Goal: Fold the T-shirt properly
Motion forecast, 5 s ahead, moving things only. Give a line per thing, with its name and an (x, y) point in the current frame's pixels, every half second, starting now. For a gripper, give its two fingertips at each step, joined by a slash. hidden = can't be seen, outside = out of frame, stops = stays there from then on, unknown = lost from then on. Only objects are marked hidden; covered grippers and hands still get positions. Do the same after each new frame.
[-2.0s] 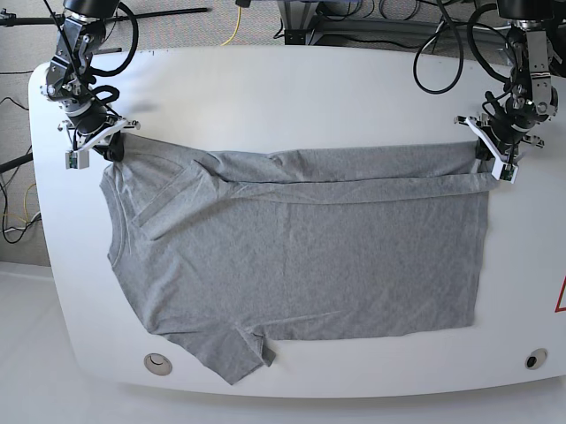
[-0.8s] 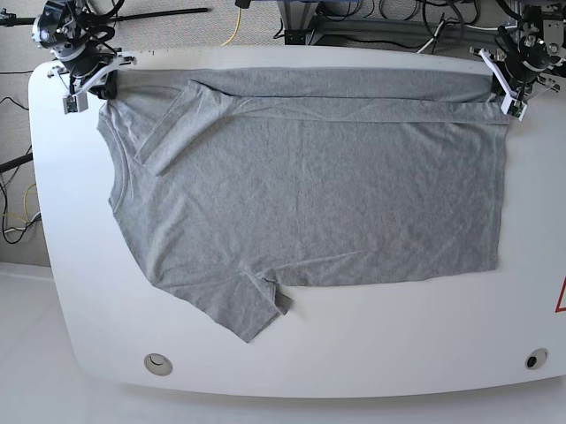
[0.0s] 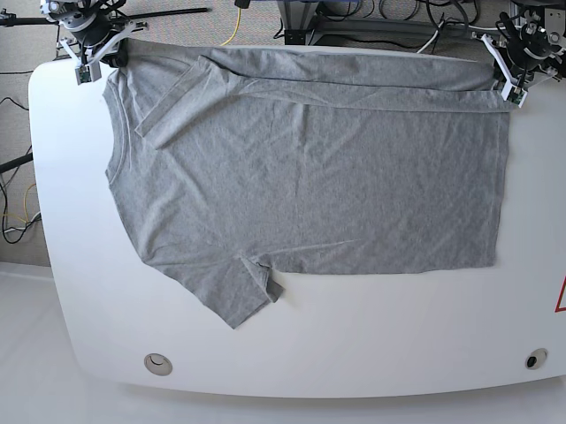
robot's left gripper: (498, 80)/(498, 80) (499, 82)/(498, 82) (512, 92)/(489, 81) (521, 96)/(497, 84) (524, 109)/(498, 97) (517, 159)/(491, 150) (510, 221)/(483, 213) (498, 231)/(472, 224) (484, 217)/(459, 213) (514, 248)/(489, 248) (513, 253)/(487, 253)
robot's right gripper: (122, 66)/(120, 66) (118, 67)/(116, 67) (127, 70)/(105, 73) (118, 81)/(91, 85) (111, 92)/(83, 95) (105, 120)/(76, 122) (102, 183)/(73, 184) (109, 201)/(81, 201) (143, 216)/(116, 216) (143, 248)/(117, 248) (145, 258)/(120, 256)

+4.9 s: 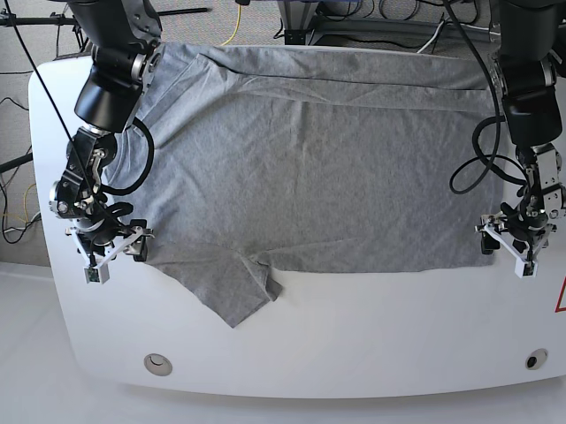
robot's left gripper: (514, 254)/(488, 254) (520, 267)/(491, 266) (519, 265)/(492, 265) (513, 255)/(486, 254) (512, 254)/(485, 254) (512, 257)/(486, 257) (511, 253)/(484, 253) (508, 249)/(482, 249) (505, 247)/(478, 248) (504, 245)/(478, 246) (500, 246)/(474, 246)
robot's right gripper: (143, 261)/(118, 259) (150, 233)/(125, 232) (146, 254)/(120, 255) (152, 243)/(126, 245) (150, 241)/(125, 242) (157, 248)/(132, 249) (160, 246)/(135, 246) (157, 245)/(139, 245) (161, 245)/(139, 245) (151, 244)/(145, 244) (151, 244)/(147, 244)

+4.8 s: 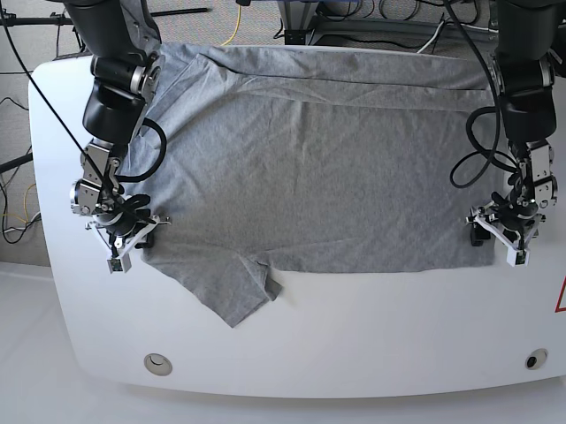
grey T-shirt: (299, 167) (299, 167) (299, 167) (299, 167) (299, 167) (298, 166) (298, 165) (298, 154) (297, 144) (297, 139) (296, 133)
robot's left gripper: (502, 245)/(476, 245) (492, 247)/(469, 247) (481, 246)/(480, 246) (482, 246)/(481, 246) (481, 244)/(480, 244) (478, 238)/(477, 238) (480, 245)/(479, 245) (485, 232)/(484, 231) (496, 222)/(495, 221) (495, 223)/(494, 223) (501, 209)/(500, 209)
robot's right gripper: (151, 244)/(146, 244) (150, 244)/(147, 244) (151, 244)/(148, 244) (151, 244)/(149, 244) (149, 241)/(147, 241) (150, 240)/(149, 240) (144, 246)/(143, 247) (129, 240)/(128, 241) (119, 232)/(118, 232) (116, 222)/(115, 223) (113, 207)/(112, 207)

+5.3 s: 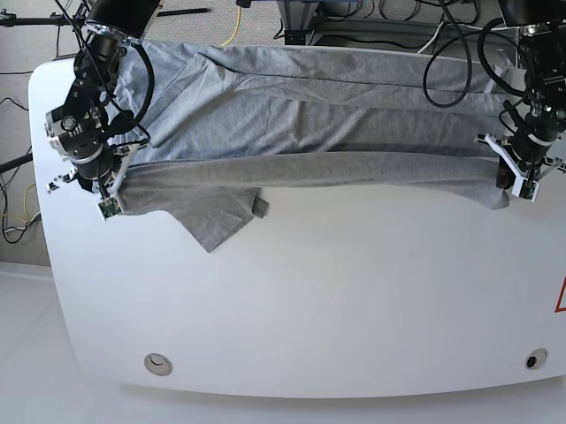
grey T-shirt: (296, 127) (296, 120) (295, 117) (295, 117) (295, 117) (295, 117) (295, 117) (289, 132) (286, 138) stops
robot's left gripper: (504, 187)/(503, 187) (500, 169)/(499, 168) (502, 166)/(501, 165) (518, 168)/(491, 158) (526, 181)/(491, 169) (520, 186)/(501, 179) (518, 193)/(487, 181) (520, 191)/(484, 176) (513, 180)/(488, 171) (489, 171)/(483, 169) (501, 179)/(474, 169)
robot's right gripper: (111, 193)/(110, 194) (105, 178)/(104, 179) (110, 167)/(108, 168) (129, 154)/(91, 169) (128, 169)/(89, 184) (147, 178)/(108, 191) (191, 168)/(155, 180) (211, 205)/(177, 213) (217, 215)/(197, 219) (212, 207)/(208, 207) (205, 201)/(200, 202)

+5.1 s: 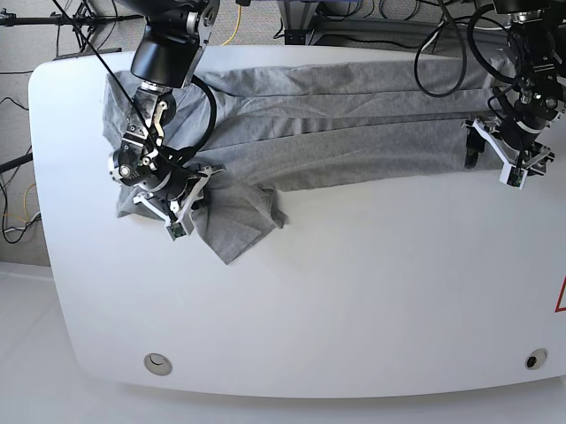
grey T-shirt: (284, 137) (288, 122) (288, 119) (288, 120) (288, 120) (288, 120) (288, 120) (288, 120) (292, 122) (295, 132) (290, 148)
robot's left gripper: (506, 183)/(471, 170) (500, 179)/(481, 173) (490, 173)/(485, 171) (486, 173)/(485, 173) (491, 167)/(482, 164) (494, 170)/(477, 164) (499, 171)/(479, 164) (494, 169)/(480, 164) (495, 166)/(477, 160) stops
robot's right gripper: (204, 200)/(198, 202) (195, 181)/(191, 182) (189, 154)/(186, 155) (195, 157)/(193, 158) (217, 152)/(211, 154) (207, 136)/(190, 144) (198, 119)/(186, 124) (205, 138)/(192, 145) (217, 135)/(206, 139) (243, 154)/(224, 160) (241, 180)/(219, 187)

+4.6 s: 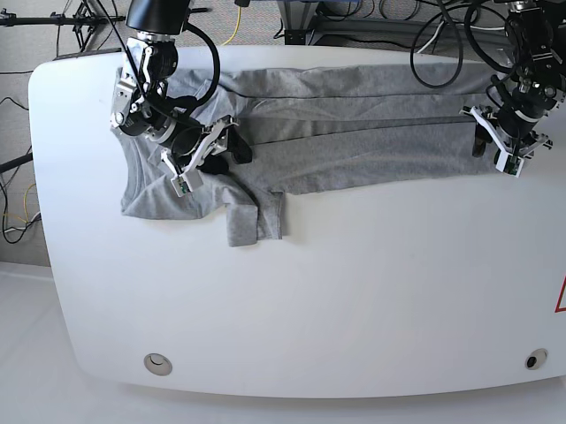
grey T-shirt: (294, 135) (288, 151) stops
robot's left gripper: (495, 165)/(478, 159) (495, 165)/(478, 159) (494, 167)/(477, 160) (466, 146)/(451, 140) (488, 155)/(472, 149) (512, 166)/(496, 162) (528, 164)/(512, 161) stops
robot's right gripper: (244, 159)/(223, 165) (238, 182)/(215, 189) (226, 169)/(224, 170) (232, 157)/(227, 159) (216, 200)/(210, 203) (224, 227)/(197, 240) (234, 234)/(201, 247) (259, 227)/(227, 243) (253, 215)/(230, 225) (242, 222)/(226, 230) (235, 224)/(234, 225)

